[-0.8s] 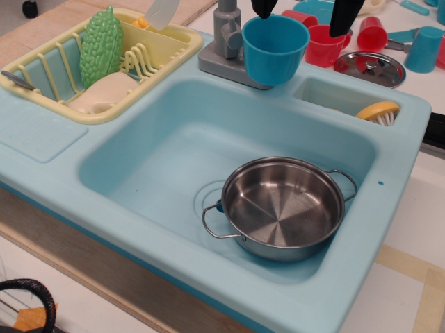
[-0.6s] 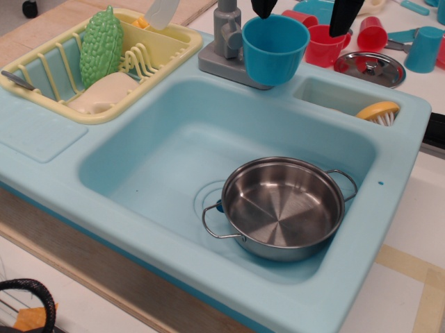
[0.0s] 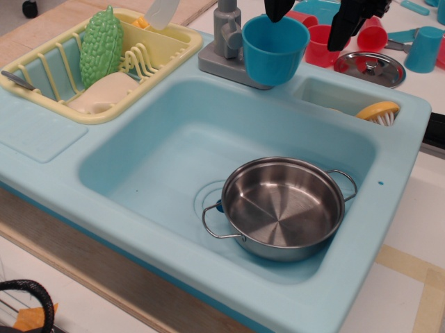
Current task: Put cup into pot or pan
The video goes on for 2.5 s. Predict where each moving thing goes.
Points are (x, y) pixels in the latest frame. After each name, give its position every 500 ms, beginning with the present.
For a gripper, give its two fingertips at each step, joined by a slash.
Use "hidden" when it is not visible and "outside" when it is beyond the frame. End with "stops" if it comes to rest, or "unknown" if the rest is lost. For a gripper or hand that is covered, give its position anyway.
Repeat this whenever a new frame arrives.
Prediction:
blue plastic cup: (275, 50) (276, 51) (281, 53) (286, 56) (284, 113) (280, 170)
black robot gripper: (275, 22)/(333, 51) (274, 40)/(325, 63) (288, 54)/(321, 71) (301, 69)/(317, 78) (306, 128)/(321, 136) (307, 184)/(326, 191)

